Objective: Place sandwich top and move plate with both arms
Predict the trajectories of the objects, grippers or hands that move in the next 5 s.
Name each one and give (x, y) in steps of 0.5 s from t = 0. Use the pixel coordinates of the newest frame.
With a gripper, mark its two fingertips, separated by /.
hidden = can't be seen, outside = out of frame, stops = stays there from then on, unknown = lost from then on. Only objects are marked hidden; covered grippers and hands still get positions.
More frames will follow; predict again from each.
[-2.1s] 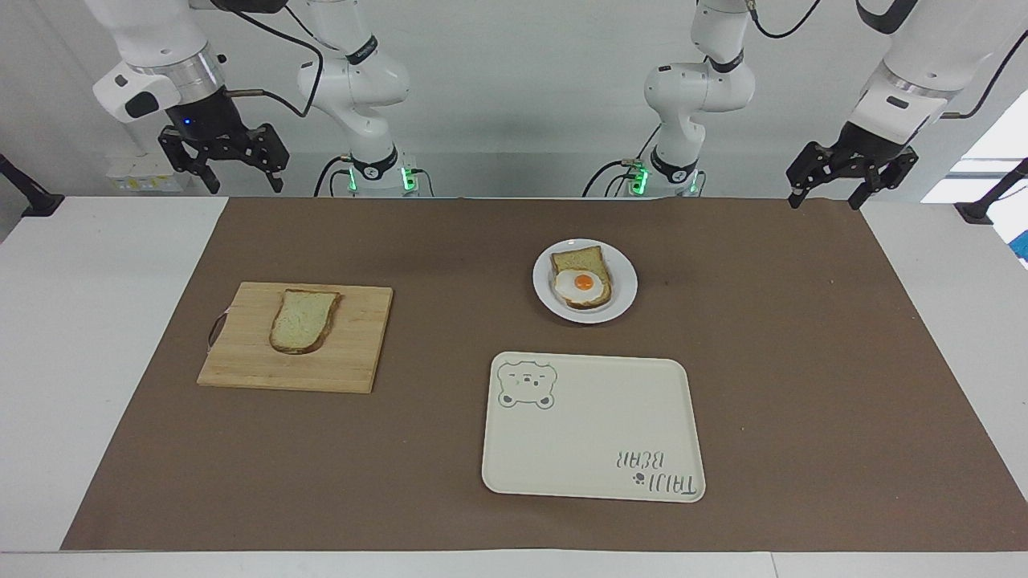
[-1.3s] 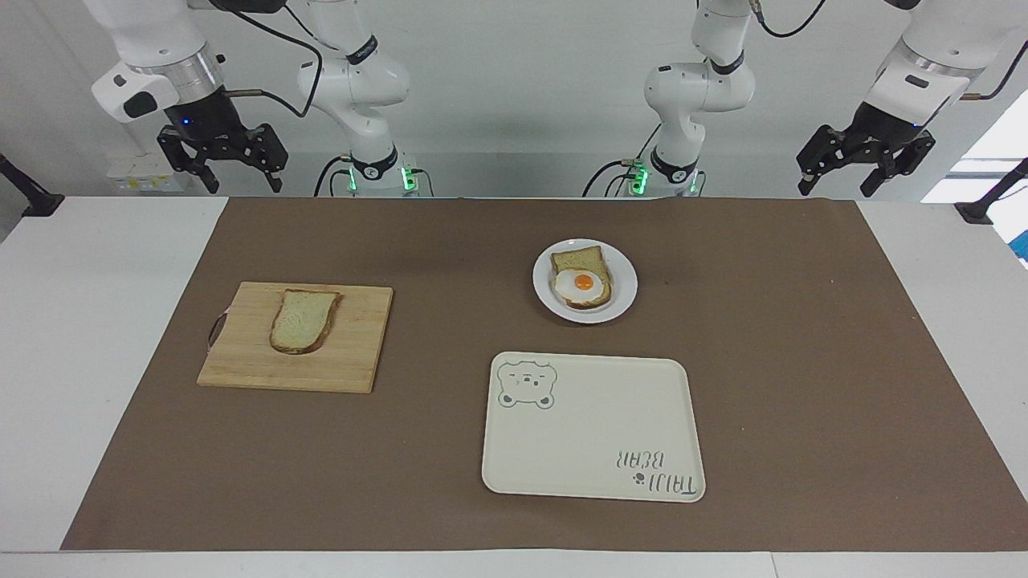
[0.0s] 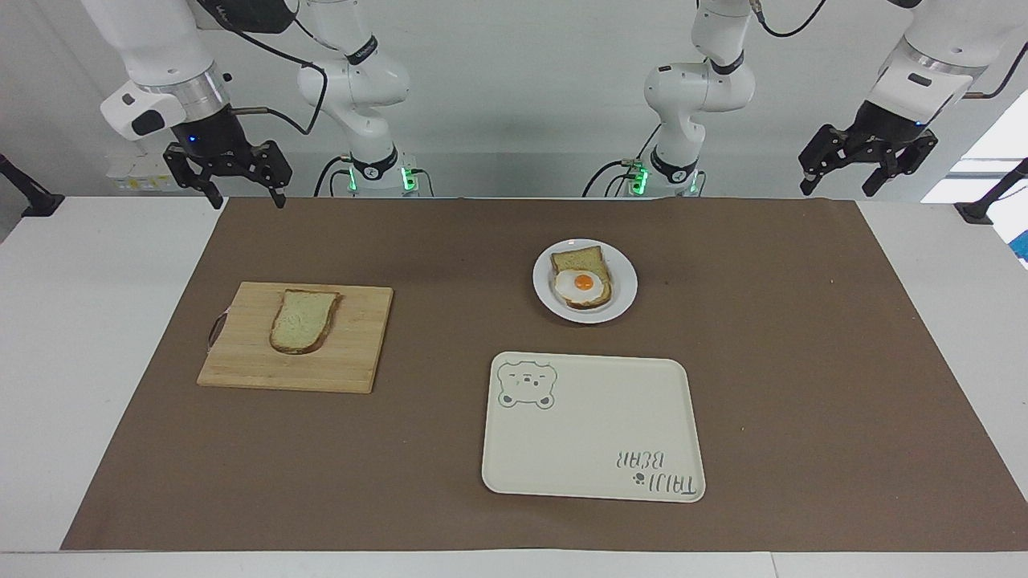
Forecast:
plain bread slice: (305, 321) (305, 321) (305, 321) (305, 321) (305, 321) (305, 321) (305, 321) (313, 319) (343, 311) (397, 295) (522, 259)
robot's right gripper: (221, 205)/(279, 204) (240, 251)/(295, 249) (251, 305)/(300, 304) (251, 328)/(297, 326) (258, 331)/(300, 329) (262, 331)/(298, 329) (275, 333)/(284, 332) (287, 330)/(289, 329) (322, 315)/(324, 314) (413, 295)/(415, 295) (495, 266)/(497, 265)

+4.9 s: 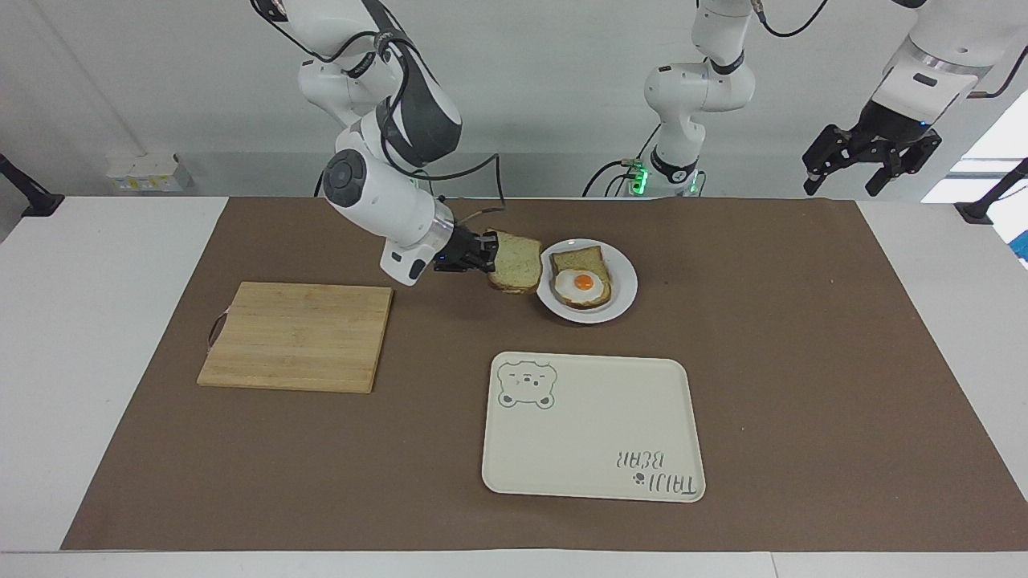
plain bread slice: (514, 262) (563, 247) (591, 255) (590, 267) (588, 276) (585, 279) stops
robot's left gripper: (812, 190)/(870, 190) (812, 190)/(870, 190) (812, 190)/(870, 190) (812, 190)/(870, 190) (812, 190)/(870, 190) (812, 190)/(870, 190) (812, 190)/(870, 190) (808, 186)/(865, 186) (776, 186)/(829, 192) (700, 219)/(740, 230) (667, 235)/(699, 254)
robot's right gripper: (485, 271)/(487, 270) (551, 256)/(553, 255) (576, 265)/(577, 264) (568, 277)/(570, 276) (567, 286)/(569, 285) (545, 299)/(567, 287) (485, 320)/(529, 300) (422, 312)/(472, 298) (383, 259)/(438, 249) (341, 237)/(400, 232) (248, 207)/(309, 210)

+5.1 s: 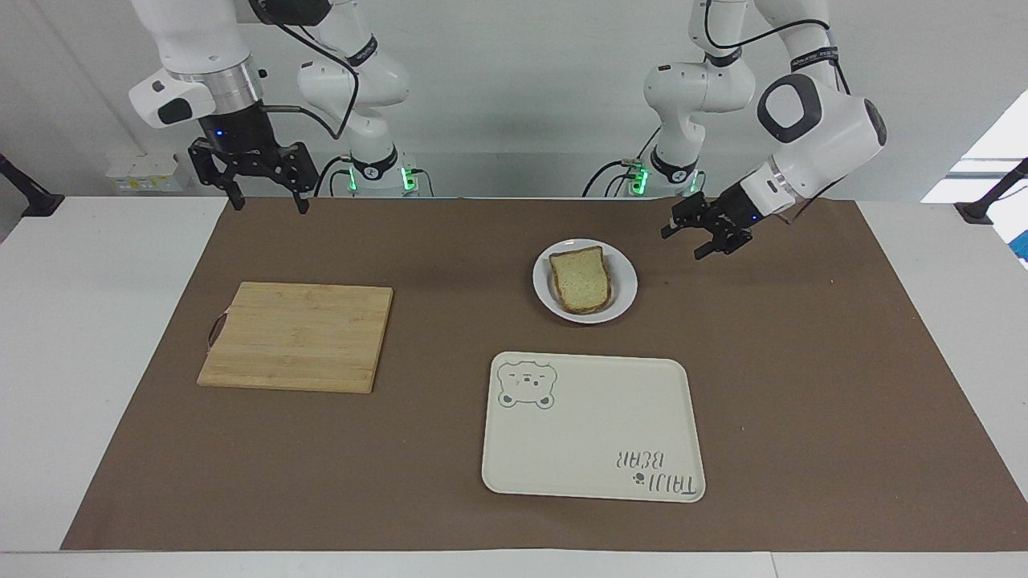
plain bread slice: (580, 278) (580, 278) (580, 278) (580, 278) (579, 278) (576, 278) (575, 278) (582, 273) (600, 304) (630, 365) (605, 398)
round white plate: (585, 281) (585, 281) (585, 281) (585, 281) (584, 281) (580, 279) (580, 279) (587, 276) (604, 305) (633, 365) (610, 398)
bread slice with fried egg: (581, 278) (581, 278) (581, 278) (581, 278) (581, 278) (577, 278) (577, 278) (584, 273) (600, 302) (628, 361) (605, 393)
robot's left gripper: (665, 237)/(696, 256) (656, 257)/(679, 278) (650, 280)/(669, 297) (626, 287)/(644, 302) (622, 291)/(629, 297) (618, 289)/(619, 290) (618, 289)/(620, 290) (627, 283)/(628, 284) (648, 311)/(649, 313) (685, 367)/(685, 368) (659, 398)/(660, 399)
robot's right gripper: (241, 206)/(301, 210) (211, 190)/(269, 196) (212, 187)/(269, 192) (215, 185)/(274, 186) stops

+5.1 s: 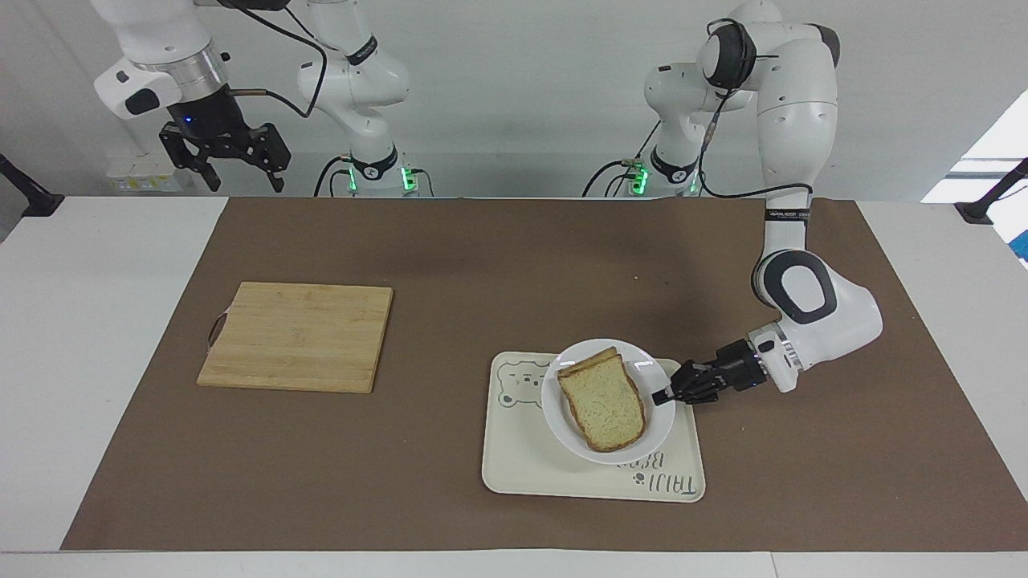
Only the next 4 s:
plain bread slice: (602, 401) (602, 419) (586, 421) stops
round white plate: (607, 401) (607, 419) (592, 421) stops
bread slice with fried egg: (602, 397) (602, 414) (587, 416) stops
robot's left gripper: (657, 400)/(658, 401) (655, 417)/(656, 418) (638, 420)/(639, 421) (637, 419)/(638, 420) (635, 414)/(648, 423) (653, 405)/(684, 421) (692, 359)/(740, 371) (747, 252)/(806, 263) (781, 143)/(841, 151)

